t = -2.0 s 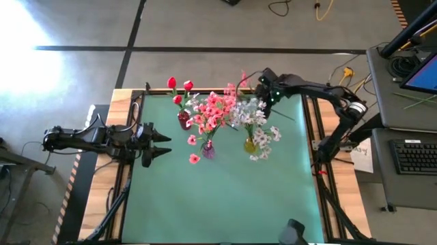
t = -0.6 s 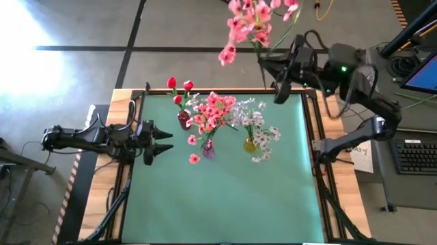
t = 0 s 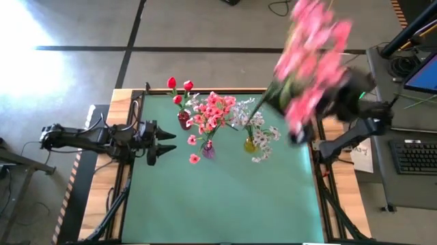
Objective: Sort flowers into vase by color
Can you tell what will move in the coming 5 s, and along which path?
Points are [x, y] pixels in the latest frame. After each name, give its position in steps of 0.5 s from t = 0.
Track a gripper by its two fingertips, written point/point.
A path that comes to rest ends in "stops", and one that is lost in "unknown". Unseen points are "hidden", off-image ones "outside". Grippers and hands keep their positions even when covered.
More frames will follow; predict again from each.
pink flower stem: [309, 65] [259, 133] [230, 167] [222, 155] [201, 154] [193, 147] [190, 144] [190, 144] [190, 143] stops
robot's right gripper: [267, 98]/[267, 98] [239, 148]/[239, 147] [227, 173]/[227, 173] [215, 165]/[215, 165] [202, 156]/[202, 156] [197, 147]/[197, 147] stops

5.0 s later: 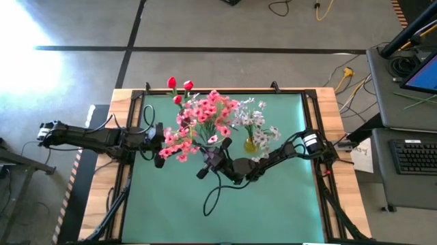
pink flower bunch: [210, 118] [202, 117] [199, 116] stops
robot's left gripper: [181, 140]/[182, 150] [181, 140]/[182, 150] [181, 140]/[182, 150] [180, 141]/[182, 150] [180, 141]/[182, 150] [180, 141]/[182, 150] [180, 141]/[182, 150] [184, 141]/[184, 152] [189, 142]/[190, 154] [179, 144]/[180, 156] [162, 151]/[164, 162]
robot's right gripper: [198, 144]/[198, 144] [198, 144]/[198, 144] [198, 144]/[198, 144] [199, 145]/[202, 142] [199, 148]/[204, 142] [198, 150]/[205, 142] [199, 155]/[209, 145] [203, 161]/[213, 151] [208, 169]/[218, 159] [209, 170]/[218, 160] [217, 166]/[225, 157]

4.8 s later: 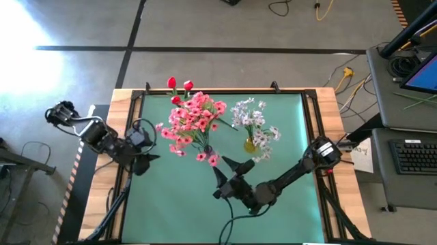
pink flower stem: [190, 140] [190, 140] [190, 140] [190, 140] [190, 140] [190, 139] [192, 138] [193, 136] [196, 134] [197, 134] [196, 137]
robot's left gripper: [157, 146]/[159, 157] [166, 158]/[168, 170] [177, 152]/[182, 165] [185, 152]/[193, 161] [192, 149]/[202, 157] [196, 144]/[206, 150] [201, 146]/[202, 146] stops
robot's right gripper: [214, 166]/[223, 157] [223, 164]/[231, 154] [244, 144]/[256, 132] [246, 142]/[258, 129] [247, 141]/[259, 128] [246, 136]/[258, 124] stops

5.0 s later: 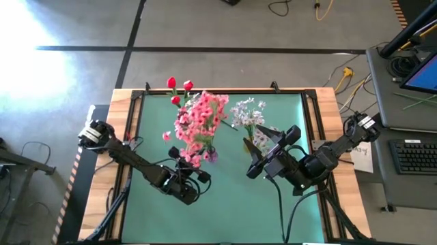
pink flower stem: [196, 137] [194, 146] stops
robot's left gripper: [203, 148]/[203, 148] [201, 148]/[205, 151] [199, 150]/[206, 157] [192, 153]/[198, 161] [184, 149]/[190, 158] [175, 141]/[181, 150] [171, 136]/[177, 145] [167, 131]/[172, 140] [161, 126]/[166, 134] [159, 123]/[164, 132] [152, 113]/[158, 122]
robot's right gripper: [246, 135]/[258, 124] [246, 136]/[257, 124] [245, 133]/[257, 122] [251, 111]/[264, 100] [233, 96]/[243, 82] [247, 67]/[255, 57] [253, 58]/[259, 52] [259, 72]/[264, 68] [252, 85]/[256, 80] [241, 94]/[243, 88] [235, 95]/[238, 90]

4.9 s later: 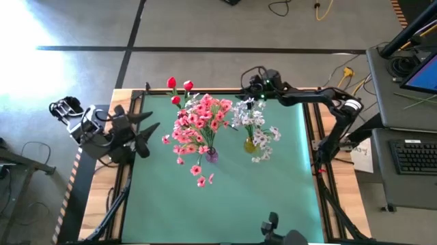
robot's left gripper: [153, 114]/[159, 123] [147, 108]/[153, 117] [143, 104]/[150, 112] [143, 103]/[149, 112] stops
robot's right gripper: [236, 94]/[239, 90] [229, 110]/[231, 104] [226, 116]/[227, 109] [223, 110]/[225, 102] [224, 104]/[226, 97] [225, 101]/[228, 94] [222, 102]/[224, 96] [217, 114]/[219, 108] [219, 121]/[221, 114] [222, 118]/[223, 116] [233, 115]/[233, 115]

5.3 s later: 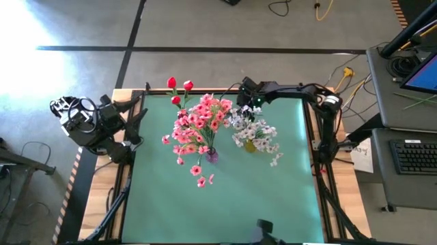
white flower stem: [217, 111] [216, 110] [216, 111] [218, 103] [234, 78] [249, 53] [264, 29] [238, 58] [212, 87] [192, 111] [196, 116]
robot's left gripper: [141, 101]/[148, 110] [141, 101]/[148, 110] [141, 101]/[148, 110] [152, 116]/[156, 127] [162, 134]/[164, 145] [166, 143]/[167, 153] [166, 140]/[168, 152] [167, 140]/[168, 155] [185, 151]/[186, 170] [196, 132]/[201, 152] [193, 124]/[198, 143]
robot's right gripper: [242, 112]/[243, 112] [235, 112]/[237, 105] [232, 116]/[234, 109] [233, 105]/[233, 105] [239, 75]/[239, 75] [253, 43]/[253, 43] [259, 49]/[259, 48] [258, 82]/[258, 81] [229, 116]/[229, 116] [208, 126]/[208, 126] [201, 135]/[201, 135]

